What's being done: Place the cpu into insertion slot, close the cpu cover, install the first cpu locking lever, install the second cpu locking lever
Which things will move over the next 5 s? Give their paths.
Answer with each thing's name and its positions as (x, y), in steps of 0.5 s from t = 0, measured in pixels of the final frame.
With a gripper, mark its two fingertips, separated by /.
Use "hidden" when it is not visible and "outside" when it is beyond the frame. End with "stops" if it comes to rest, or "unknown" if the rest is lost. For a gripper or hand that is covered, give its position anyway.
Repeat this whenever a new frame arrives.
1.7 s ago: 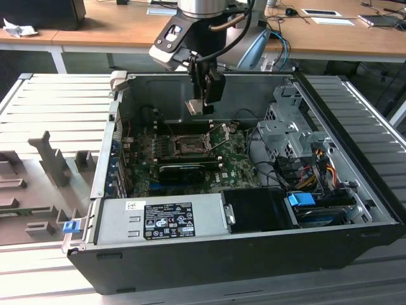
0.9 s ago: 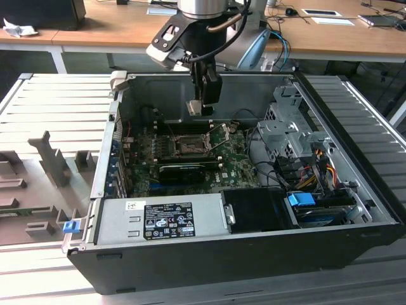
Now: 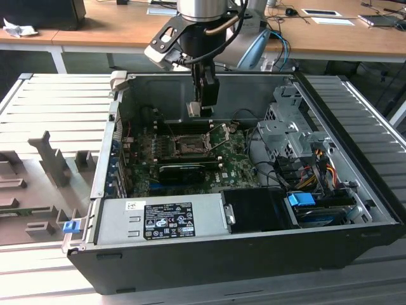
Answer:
silver cpu chip: (199, 109) (199, 111) (199, 113) (199, 115) (199, 117) (198, 119) (198, 120) stops
gripper: (207, 119)/(204, 106) (207, 121)/(203, 107) (207, 122)/(203, 109) (207, 125)/(203, 111) (206, 127)/(203, 114) (206, 128)/(203, 115) (206, 129)/(203, 116) stops

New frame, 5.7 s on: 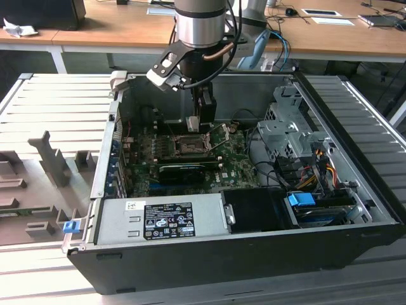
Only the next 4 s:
silver cpu chip: (197, 124) (197, 124) (197, 125) (197, 126) (197, 126) (197, 127) (197, 129) (197, 132) (196, 136)
gripper: (206, 133)/(202, 120) (206, 134)/(202, 120) (206, 134)/(202, 121) (206, 135)/(202, 121) (205, 136)/(202, 122) (205, 136)/(202, 123) (205, 137)/(202, 124) (205, 140)/(202, 126) (204, 145)/(202, 131)

